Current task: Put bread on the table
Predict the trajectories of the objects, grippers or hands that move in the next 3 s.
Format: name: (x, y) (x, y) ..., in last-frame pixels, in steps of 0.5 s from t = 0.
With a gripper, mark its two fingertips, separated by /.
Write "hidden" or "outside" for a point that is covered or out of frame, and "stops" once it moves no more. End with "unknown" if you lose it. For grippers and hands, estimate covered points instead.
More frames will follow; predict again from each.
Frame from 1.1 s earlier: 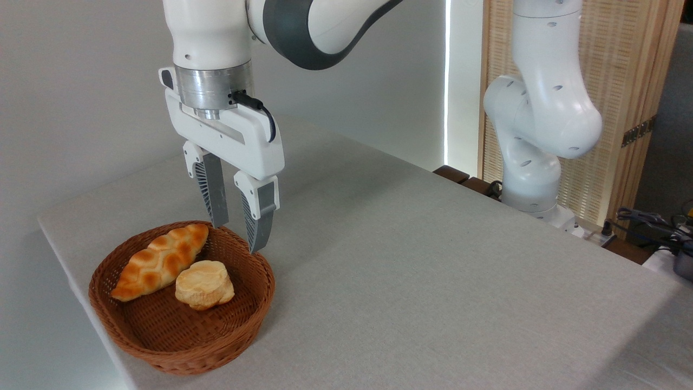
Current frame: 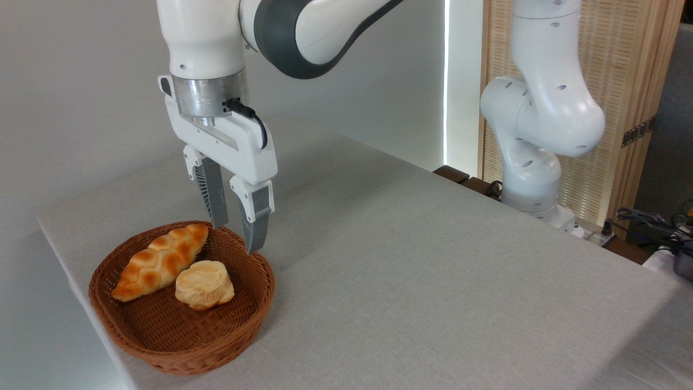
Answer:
round pale bread roll: (204, 285) (204, 285) (203, 285) (201, 285) (196, 281) (231, 250) (258, 229)
robot gripper: (220, 225)/(251, 252) (199, 257)/(226, 286) (190, 272)/(214, 299) (190, 276)/(210, 300) (186, 270)/(201, 291) (220, 240)/(236, 258) (247, 218)/(264, 236)

